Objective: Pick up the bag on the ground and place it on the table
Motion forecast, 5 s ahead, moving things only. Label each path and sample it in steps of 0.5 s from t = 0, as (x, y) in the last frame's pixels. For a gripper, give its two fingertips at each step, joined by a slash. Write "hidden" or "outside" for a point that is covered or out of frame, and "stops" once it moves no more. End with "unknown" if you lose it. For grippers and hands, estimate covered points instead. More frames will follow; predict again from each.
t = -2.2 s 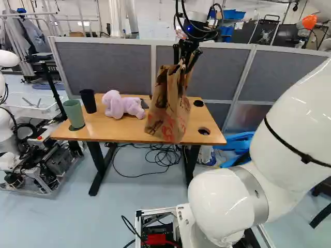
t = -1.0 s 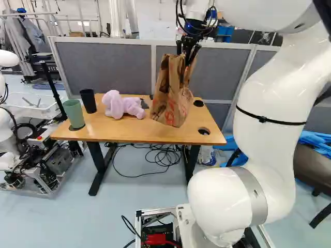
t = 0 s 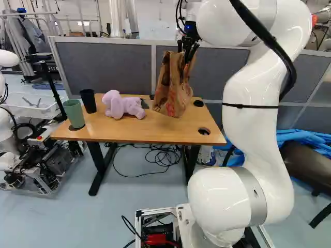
brown paper bag: (173, 85) (173, 88) (172, 92) (172, 96) (171, 100) (171, 101) stops
robot's right gripper: (181, 73)/(182, 73) (179, 76)/(181, 76) (179, 80)/(180, 81) (178, 85)/(179, 85) (177, 90)/(178, 90) (177, 91)/(179, 91) (172, 88)/(184, 92) (171, 85)/(187, 90) (171, 80)/(188, 85) (172, 75)/(189, 81) (173, 70)/(191, 76)

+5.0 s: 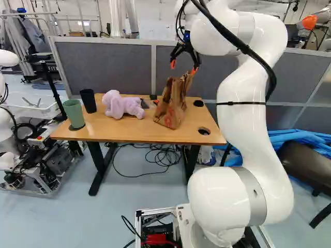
brown paper bag: (172, 103) (172, 103) (171, 101) (169, 98) (167, 93) (165, 89) stops

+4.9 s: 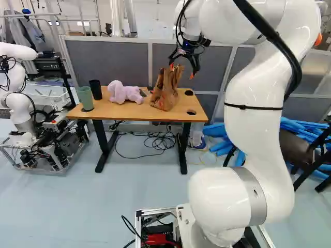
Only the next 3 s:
robot's right gripper: (172, 71)/(190, 80) (171, 76)/(189, 84) (171, 82)/(189, 89) (170, 89)/(189, 95) (170, 96)/(190, 100) (170, 102)/(191, 104) (171, 107)/(192, 107)

